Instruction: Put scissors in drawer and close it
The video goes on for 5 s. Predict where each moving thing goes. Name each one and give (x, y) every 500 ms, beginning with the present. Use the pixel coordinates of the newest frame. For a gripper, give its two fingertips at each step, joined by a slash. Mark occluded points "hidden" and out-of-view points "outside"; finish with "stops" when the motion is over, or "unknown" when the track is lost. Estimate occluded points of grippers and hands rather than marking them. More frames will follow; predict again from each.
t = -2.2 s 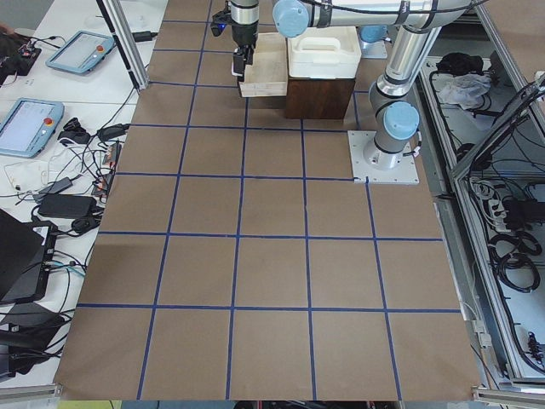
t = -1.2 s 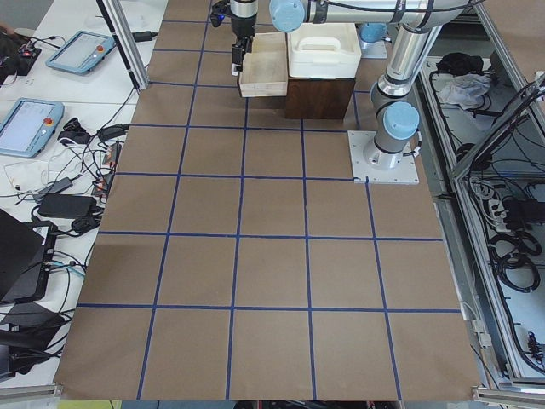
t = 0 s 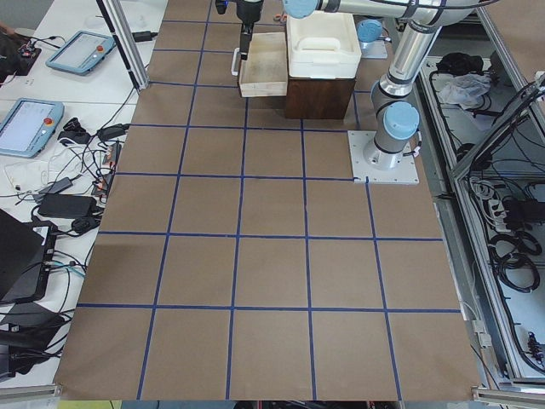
robot's left gripper: (244, 61)/(247, 43) (244, 46)/(247, 29) (244, 54)/(249, 37) (242, 61)/(247, 44) (243, 55)/(248, 38) (247, 50)/(252, 33) (248, 49)/(253, 32) (246, 60)/(251, 42) (243, 64)/(248, 47) stops
robot's right gripper: outside outside outside outside outside (293, 5)/(279, 2) (292, 8)/(279, 5) stops

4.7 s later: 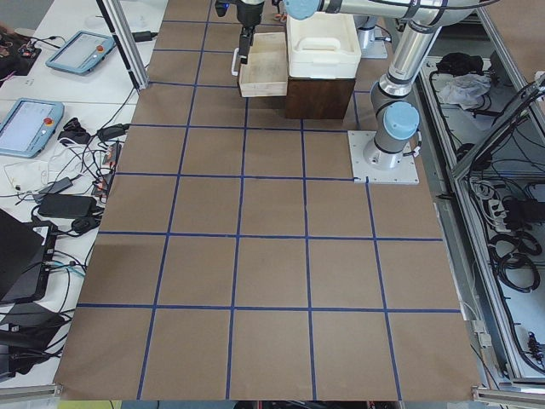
orange-handled scissors: (282, 17) (282, 17) (282, 17) (282, 16) (281, 14) hidden hidden hidden hidden hidden (257, 43)
robot's right gripper: (289, 11)/(279, 10) (289, 10)/(279, 9) (288, 10)/(280, 9) (287, 10)/(281, 10) (286, 10)/(281, 9) (282, 3)/(276, 3) outside outside outside (262, 1)/outside (259, 26)/(252, 25)

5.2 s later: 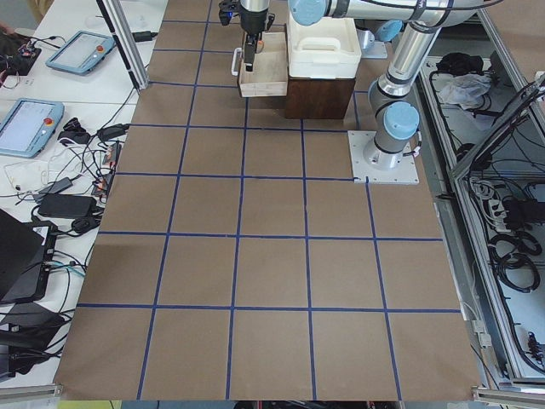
orange-handled scissors: (257, 43) (259, 52) (260, 60) (261, 67) stops
robot's right gripper: (261, 40)/(254, 39) (259, 54)/(252, 54) (265, 61)/(258, 61) (267, 63)/(260, 62) (273, 61)/(255, 60) (271, 56)/(251, 55) (262, 31)/(241, 25) outside outside outside outside

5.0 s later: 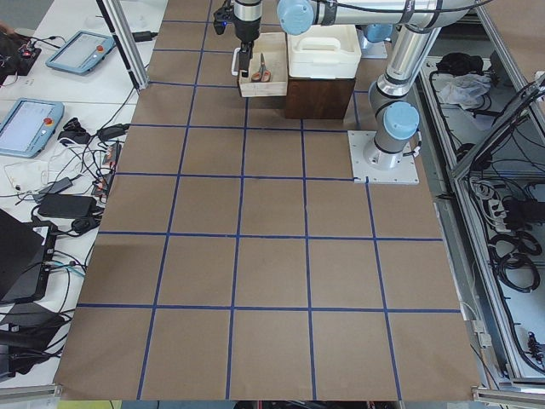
robot's left gripper: (246, 78)/(249, 60) (234, 73)/(237, 55) (218, 66)/(221, 50) (221, 69)/(223, 54) (220, 72)/(222, 57) (219, 80)/(220, 65) (221, 84)/(223, 71) (224, 83)/(226, 70) (228, 82)/(229, 69) (230, 81)/(232, 68) (232, 81)/(234, 68)

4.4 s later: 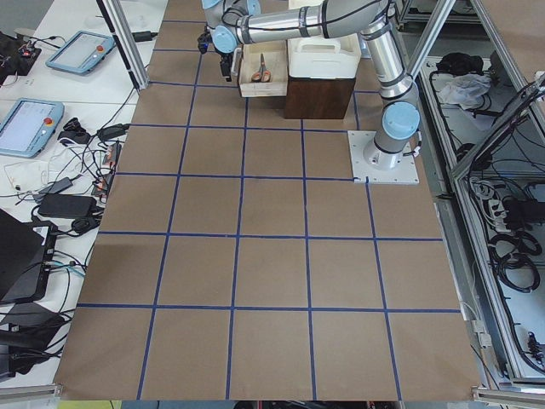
orange-handled scissors: (261, 71) (263, 71) (265, 71) (266, 71) (266, 71) (266, 71) (266, 71) (269, 71) (272, 71) (276, 71) (280, 71)
wooden drawer with white handle: (262, 65) (265, 65) (268, 65) (268, 65) (268, 65) (268, 65) (269, 65) (272, 65) (275, 65) (279, 65) (284, 65)
robot's left gripper: (230, 81)/(231, 68) (232, 82)/(234, 68) (234, 79)/(235, 66) (232, 75)/(233, 61) (229, 78)/(231, 64) (232, 82)/(234, 68) (236, 83)/(238, 70) (237, 82)/(239, 68) (241, 80)/(243, 67) (244, 81)/(246, 67) (249, 81)/(251, 68)

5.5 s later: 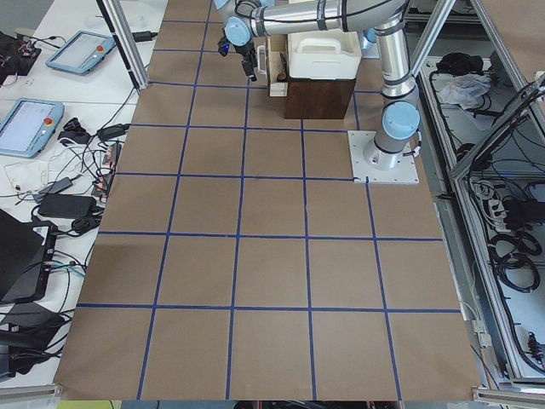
wooden drawer with white handle: (290, 65) (294, 65) (300, 65) (304, 65) stops
robot's left gripper: (255, 81)/(256, 68) (261, 83)/(262, 70) (266, 82)/(267, 69) (271, 80)/(272, 67) (274, 80)/(275, 67) (274, 80)/(275, 67) (264, 77)/(265, 64) (247, 77)/(249, 63) (238, 73)/(240, 58) (248, 56)/(249, 41) (245, 49)/(246, 32)

